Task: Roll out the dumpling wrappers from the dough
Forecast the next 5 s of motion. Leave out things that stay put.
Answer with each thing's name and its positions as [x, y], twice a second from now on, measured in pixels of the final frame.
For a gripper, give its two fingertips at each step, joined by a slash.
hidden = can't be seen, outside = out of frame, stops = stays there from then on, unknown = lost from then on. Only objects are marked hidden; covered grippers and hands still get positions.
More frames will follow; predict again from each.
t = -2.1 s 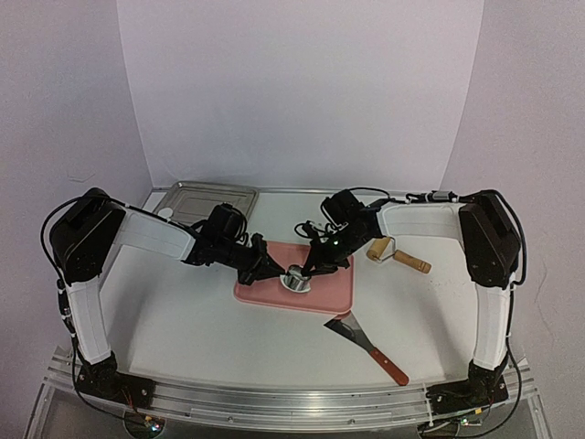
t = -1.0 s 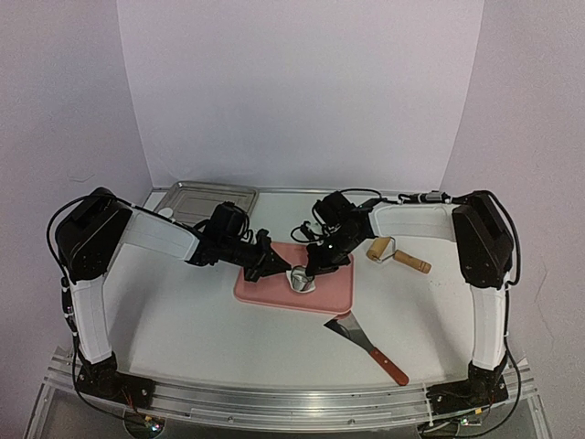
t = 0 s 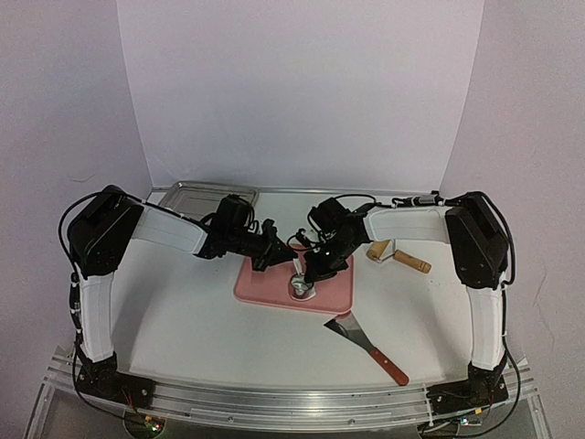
metal ring cutter: [300, 286] [296, 282] [288, 272] [282, 257] [282, 242] [297, 245] [308, 246] [288, 269] [276, 281] [278, 287] [277, 289]
round white dough wrapper: [303, 290] [297, 287] [289, 278] [283, 275] [278, 296] stops
curved dough scrap: [298, 267] [295, 262] [294, 263] [299, 270] [301, 284] [304, 276] [304, 277] stops
thin dough strip: [306, 284] [302, 279] [296, 276] [293, 276] [291, 290] stops
left gripper: [296, 258]/[298, 255] [293, 252]/[295, 249] [294, 257]/[297, 253] [294, 261]/[297, 258] [300, 276]/[303, 273] [290, 256]/[300, 243] [291, 259]/[302, 245] [258, 243]/[276, 232] [250, 256]/[267, 246] [253, 266]/[267, 258] [253, 268]/[265, 262]
right gripper: [305, 280]/[308, 283] [300, 275]/[303, 278] [291, 266]/[295, 269] [287, 251]/[290, 254] [289, 238]/[292, 241] [304, 241]/[308, 244] [315, 242]/[318, 246] [294, 263]/[298, 266] [282, 275]/[286, 277] [281, 281]/[285, 283] [281, 283]/[284, 284]

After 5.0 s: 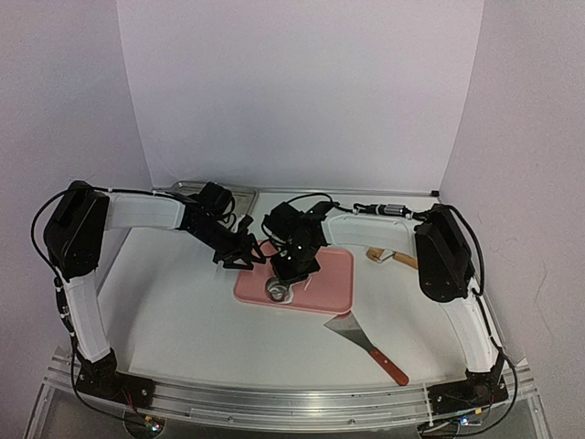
left gripper: [253, 268]/[265, 262] [252, 270]/[264, 263] [251, 270]/[264, 263] [253, 273]/[266, 265] [254, 273]/[267, 266] [254, 274]/[268, 267] [253, 275]/[268, 268] [248, 273]/[272, 267] [277, 272]/[299, 276] [275, 278]/[295, 282] [274, 285]/[291, 288]
right gripper: [281, 283]/[284, 284] [280, 283]/[283, 285] [280, 284]/[283, 285] [280, 284]/[283, 285] [280, 284]/[283, 285] [281, 284]/[284, 285] [280, 282]/[285, 283] [281, 274]/[296, 271] [314, 267]/[336, 266] [312, 269]/[334, 268] [309, 270]/[331, 271]

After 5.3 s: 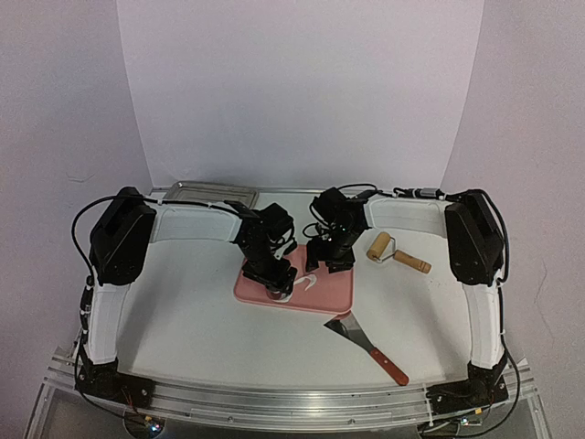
metal ring cutter: [277, 288] [276, 288] [277, 290] [277, 290] [276, 288] [272, 277] [272, 273] [273, 270] [272, 266] stops
round white dough wrapper: [280, 294] [279, 294] [280, 294] [280, 294] [279, 292] [275, 282] [274, 277] [274, 275] [273, 271] stops
curved dough scrap: [309, 280] [309, 280] [309, 280] [308, 281] [308, 283] [310, 292] [306, 298] [301, 302] [300, 291] [306, 283] [310, 281]
left gripper: [273, 288]/[289, 292] [272, 288]/[288, 291] [273, 290]/[289, 293] [273, 290]/[289, 293] [272, 287]/[288, 290] [264, 275]/[284, 278] [263, 270]/[283, 273] [263, 267]/[283, 269] [262, 263]/[282, 265] [259, 263]/[281, 264] [249, 265]/[279, 265]
right gripper: [308, 271]/[330, 272] [307, 273]/[330, 273] [304, 274]/[324, 276] [306, 277]/[316, 278] [307, 280]/[311, 281] [309, 286]/[312, 288] [305, 290]/[308, 292] [299, 293]/[302, 296] [298, 281]/[301, 284] [305, 275]/[319, 276] [308, 274]/[336, 275]

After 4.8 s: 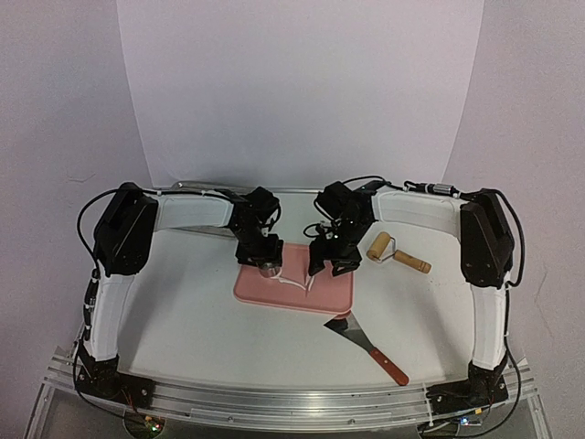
metal ring cutter: [270, 266] [268, 267] [268, 267] [267, 266] [267, 266] [267, 266] [267, 266] [265, 267] [261, 268] stops
curved dough scrap: [311, 281] [311, 278] [314, 270] [315, 264] [323, 291] stops
left gripper: [258, 264]/[280, 265] [255, 264]/[287, 261] [278, 262]/[309, 251] [301, 271]/[320, 255] [297, 276]/[327, 268] [257, 237]/[288, 230] [249, 256]/[279, 254] [248, 262]/[277, 260] [248, 264]/[275, 263] stops
right gripper: [310, 274]/[334, 274] [309, 271]/[337, 272] [312, 262]/[340, 263] [314, 256]/[345, 260] [320, 234]/[351, 240] [309, 250]/[334, 250] [282, 274]/[291, 276] [281, 277]/[290, 278] [281, 280]/[288, 282] [285, 286]/[293, 291] [287, 293]/[296, 299]

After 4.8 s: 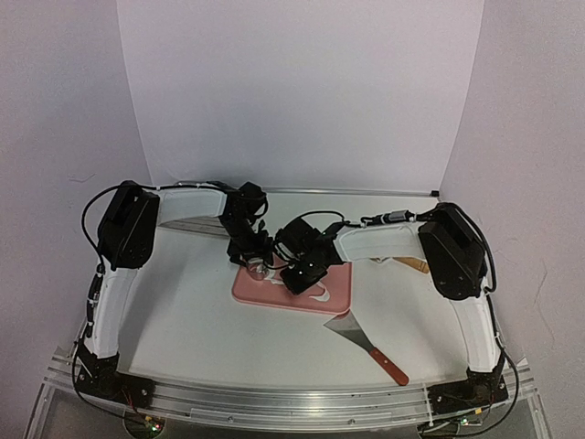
left gripper: [245, 264]/[271, 263] [245, 264]/[271, 263] [244, 264]/[271, 263] [243, 264]/[269, 263] [241, 263]/[266, 260] [242, 262]/[265, 257] [242, 262]/[265, 256] [242, 262]/[265, 257] [242, 263]/[264, 258] [239, 263]/[261, 258] [232, 250]/[261, 242]
right gripper: [287, 287]/[295, 294] [287, 300]/[296, 305] [283, 300]/[292, 303] [273, 288]/[283, 291] [266, 281]/[278, 285] [268, 286]/[279, 292] [272, 288]/[281, 295] [275, 290]/[283, 298] [275, 297]/[284, 304] [275, 302]/[285, 309] [271, 293]/[282, 298]

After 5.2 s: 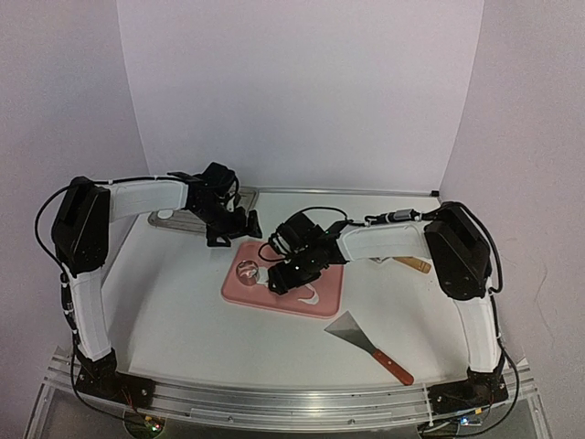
metal ring cutter: [248, 273] [248, 273] [248, 273] [249, 273] [250, 273] [250, 273] [251, 273] [255, 265] [230, 271] [200, 280] [183, 286]
thin dough strip: [277, 287] [277, 287] [277, 287] [278, 286] [278, 285] [280, 289] [284, 296] [297, 304] stops
left gripper: [229, 245]/[261, 236] [225, 259]/[256, 250] [219, 266]/[249, 258] [227, 269]/[258, 264] [237, 270]/[260, 270] [238, 271]/[261, 271] [239, 271]/[262, 272] [243, 262]/[266, 262] [218, 270]/[240, 268] [188, 280]/[211, 276] [171, 287]/[192, 281]
right gripper: [270, 289]/[280, 294] [267, 288]/[276, 295] [266, 290]/[274, 297] [272, 288]/[278, 294] [273, 287]/[279, 294] [277, 291]/[284, 298] [279, 297]/[289, 304] [288, 290]/[299, 293] [303, 278]/[320, 280] [317, 265]/[341, 267] [341, 252]/[372, 255]

